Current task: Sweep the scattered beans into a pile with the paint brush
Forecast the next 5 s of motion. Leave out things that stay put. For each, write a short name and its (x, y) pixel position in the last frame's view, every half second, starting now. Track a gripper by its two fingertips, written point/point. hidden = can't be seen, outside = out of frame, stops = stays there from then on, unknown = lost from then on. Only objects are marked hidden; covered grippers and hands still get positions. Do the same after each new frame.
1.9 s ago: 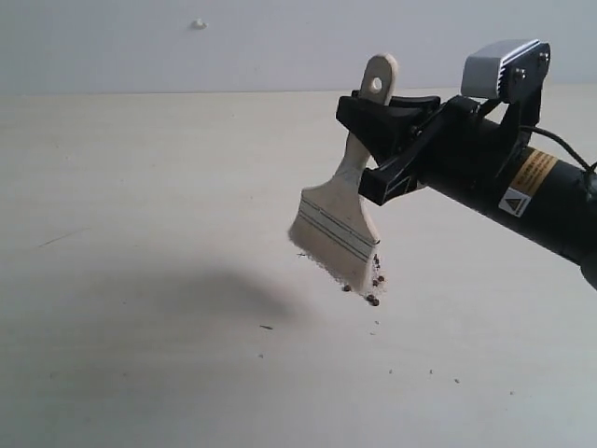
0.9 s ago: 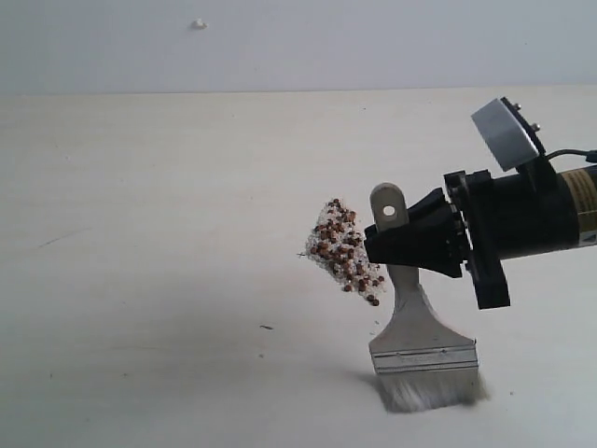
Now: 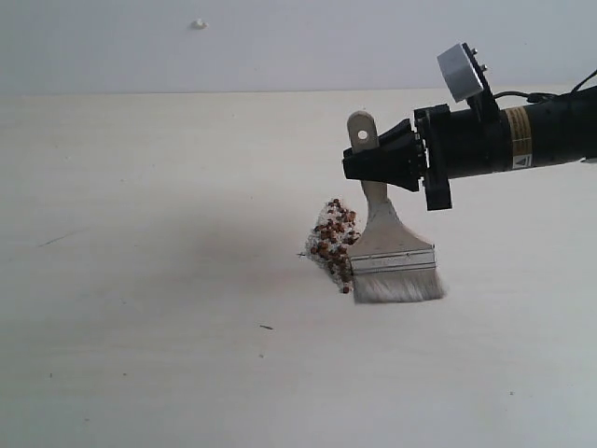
paint brush: (390, 238) (396, 227) (404, 215) (411, 203) (383, 204) (354, 205) (340, 179) (353, 130) (367, 116) (368, 120) (368, 124)
robot's right gripper: (341, 170)/(342, 164) (338, 159)/(338, 154) (343, 155)/(344, 151) (348, 121)/(349, 116) (289, 186)/(290, 180) (278, 144)/(279, 138) (294, 108)/(296, 103) (317, 42)/(320, 36) (332, 61)/(334, 56) (330, 90)/(332, 85) (333, 59)/(334, 54)

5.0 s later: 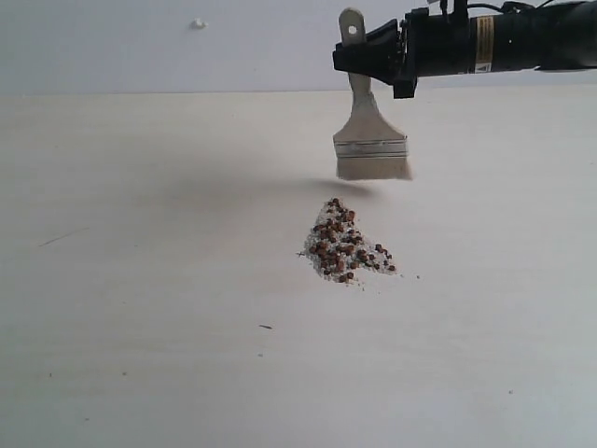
paint brush: (368, 124) (375, 109) (363, 124) (354, 147) (350, 166) (347, 180) (344, 161) (354, 137) (412, 154) (494, 196) (570, 183)
robot's right gripper: (333, 59)/(334, 54) (340, 65)/(342, 59) (328, 57)/(331, 51) (323, 89)/(325, 84) (303, 117)/(305, 112) (296, 128)/(297, 123) (295, 94)/(296, 89) (325, 52)/(327, 49) (384, 12)/(388, 11) (524, 87)/(533, 88) outside

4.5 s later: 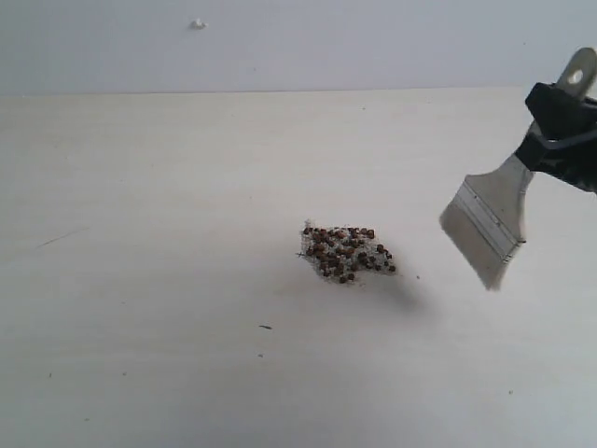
paint brush: (501, 198) (575, 182) (542, 186) (496, 205) (433, 228) (391, 206) (392, 191) (381, 195) (377, 192) (366, 175) (322, 188)
robot's right gripper: (531, 90)/(540, 90) outside (595, 66)/outside (503, 101)/(516, 100) (427, 129)/(438, 129) (382, 127)/(393, 126) (401, 89)/(412, 88) (383, 110)/(393, 108) (370, 108)/(380, 106) (388, 59)/(399, 58) (325, 102)/(335, 104)

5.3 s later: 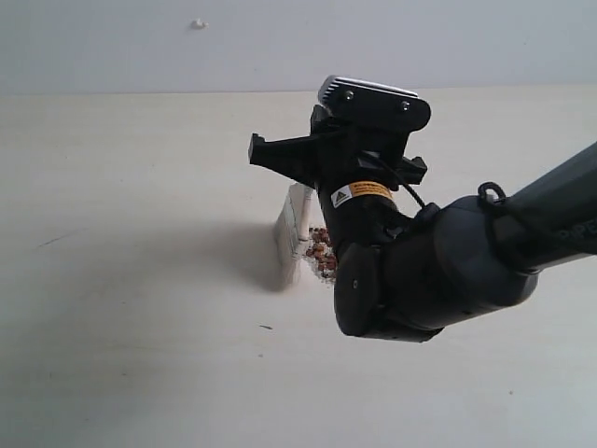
paint brush: (298, 208) (322, 217) (318, 177) (321, 144) (349, 140) (377, 146) (405, 159) (433, 172) (438, 183) (486, 206) (471, 242)
robot's right gripper: (314, 116)/(325, 117) (332, 122)/(343, 123) (314, 109)/(325, 109) (297, 39)/(308, 36) (311, 51)/(314, 45) (306, 46)/(308, 41) (365, 12)/(368, 13) (396, 71)/(401, 74) (400, 74)/(404, 79) (449, 102)/(452, 107) (433, 139)/(435, 144)

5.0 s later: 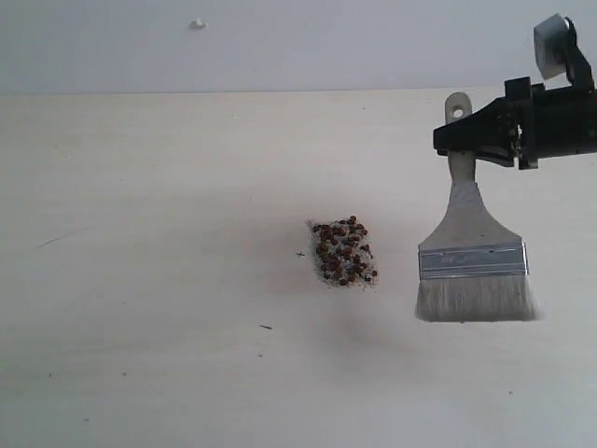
paint brush: (471, 242) (466, 259) (467, 264) (466, 269) (464, 275) stops
robot's right gripper: (433, 139)/(435, 144) (429, 166)/(432, 170) (433, 172)/(437, 176) (431, 175)/(442, 186) (459, 117)/(481, 130) outside outside stops

